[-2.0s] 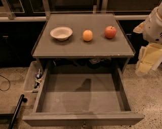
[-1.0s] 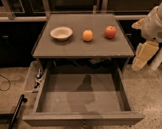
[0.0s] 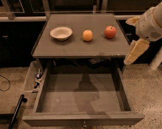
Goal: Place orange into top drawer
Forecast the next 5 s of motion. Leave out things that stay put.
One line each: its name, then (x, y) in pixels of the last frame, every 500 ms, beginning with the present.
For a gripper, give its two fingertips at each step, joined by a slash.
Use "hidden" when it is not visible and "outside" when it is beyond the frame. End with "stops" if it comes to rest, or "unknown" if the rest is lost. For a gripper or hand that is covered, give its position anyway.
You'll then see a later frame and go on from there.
robot gripper with yellow fingers: (126, 63)/(126, 22) (117, 57)/(121, 21) (108, 51)/(115, 21) (101, 47)/(111, 20) (98, 45)/(109, 19) (92, 41)/(103, 16) (87, 39)/(97, 17) (86, 40)/(94, 20) (85, 41)/(94, 23) (86, 41)/(93, 24) (85, 39)/(91, 26)

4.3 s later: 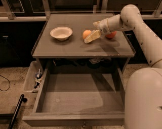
orange: (88, 36) (88, 35) (88, 35) (87, 35) (88, 35) (90, 38) (95, 45) (99, 53) (100, 64) (100, 71) (100, 72)
robot gripper with yellow fingers: (86, 42)/(94, 24) (85, 40)/(91, 26) (85, 38)/(89, 27) (85, 36)/(87, 28) (85, 37)/(88, 28) (87, 41)/(90, 31) (92, 48)/(95, 37) (95, 57)/(99, 45) (97, 68)/(100, 56) (97, 75)/(100, 62) (96, 76)/(99, 63)

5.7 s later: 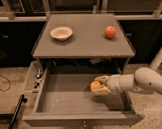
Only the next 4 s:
orange: (95, 87) (94, 88) (93, 90) (92, 91) (93, 92) (94, 93) stops
robot gripper with yellow fingers: (92, 91)/(95, 79) (91, 92)/(94, 81) (90, 94)/(92, 83) (89, 95)/(91, 84) (89, 96)/(92, 85) (91, 99)/(94, 83) (94, 104)/(99, 73) (102, 98)/(105, 66) (112, 89)/(115, 55)

